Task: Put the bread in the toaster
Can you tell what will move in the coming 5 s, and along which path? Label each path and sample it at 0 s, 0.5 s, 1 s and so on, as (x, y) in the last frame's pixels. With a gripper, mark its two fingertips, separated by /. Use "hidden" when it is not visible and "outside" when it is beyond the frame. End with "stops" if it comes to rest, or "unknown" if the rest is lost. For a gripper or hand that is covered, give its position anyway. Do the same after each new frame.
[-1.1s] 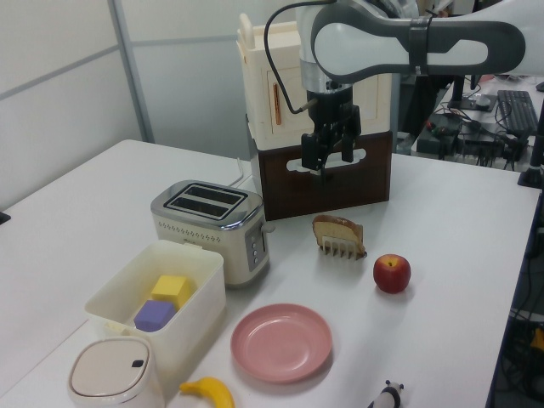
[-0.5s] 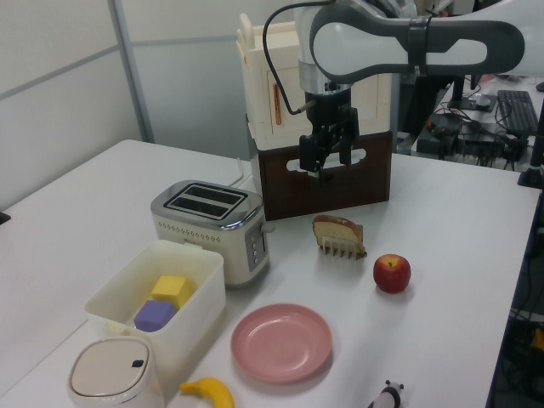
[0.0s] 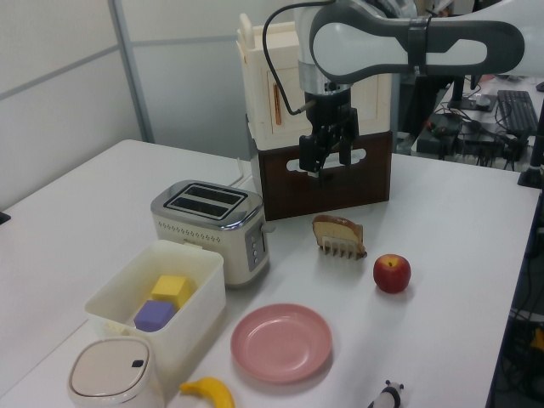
slice of bread: (338, 235) (338, 235) (338, 235) (338, 235) (338, 235) (338, 235) (338, 235) (338, 235) (338, 236) (328, 224) (309, 184)
gripper: (345, 164)/(319, 185) (344, 164)/(319, 185) (344, 164)/(319, 185) (344, 165)/(318, 187) (340, 177)/(315, 200) (346, 163)/(324, 186) (345, 178)/(327, 204) (339, 203)/(324, 230) (337, 214)/(332, 226) (327, 216)/(325, 219) (313, 165)/(312, 168)

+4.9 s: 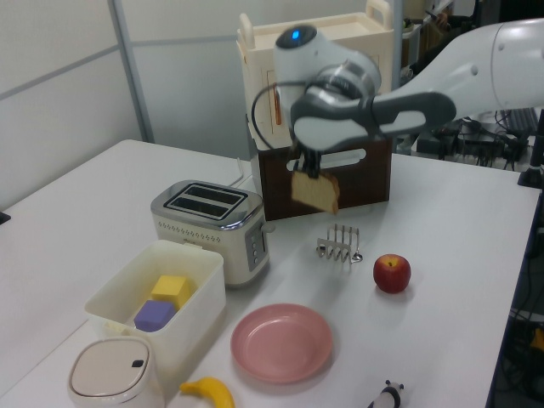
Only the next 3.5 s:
slice of bread: (315, 190) (280, 158) (236, 145) (210, 166) (218, 185) (216, 187) (209, 195) (207, 196)
gripper: (316, 175)/(315, 178) (285, 136)/(283, 139) (238, 121)/(235, 122) (218, 150)/(214, 152) (230, 172)/(227, 174) (238, 180)/(226, 190) (248, 172)/(218, 190) (291, 171)/(260, 191)

